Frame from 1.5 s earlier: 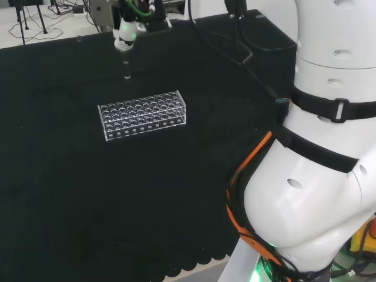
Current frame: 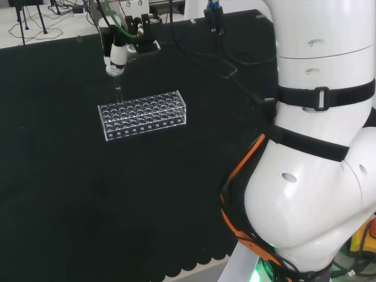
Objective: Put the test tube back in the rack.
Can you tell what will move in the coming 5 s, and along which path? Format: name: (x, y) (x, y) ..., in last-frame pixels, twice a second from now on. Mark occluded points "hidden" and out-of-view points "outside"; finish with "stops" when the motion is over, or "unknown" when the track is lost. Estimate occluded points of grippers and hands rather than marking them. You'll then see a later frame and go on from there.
clear glass test tube: (117, 83) (119, 86) (120, 86) (119, 87) (119, 88) (119, 89) (119, 91) (118, 93) (119, 96) (120, 99) (121, 101)
robot's hand: (111, 68) (113, 71) (113, 71) (112, 72) (112, 72) (113, 74) (112, 76) (111, 78) (112, 81) (114, 85) (116, 87)

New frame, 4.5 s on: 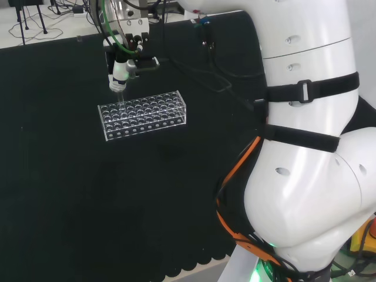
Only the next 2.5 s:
clear glass test tube: (120, 99) (121, 101) (121, 105) (121, 109) stops
robot's hand: (114, 85) (116, 87) (117, 92) (114, 98) (117, 93) (110, 74)

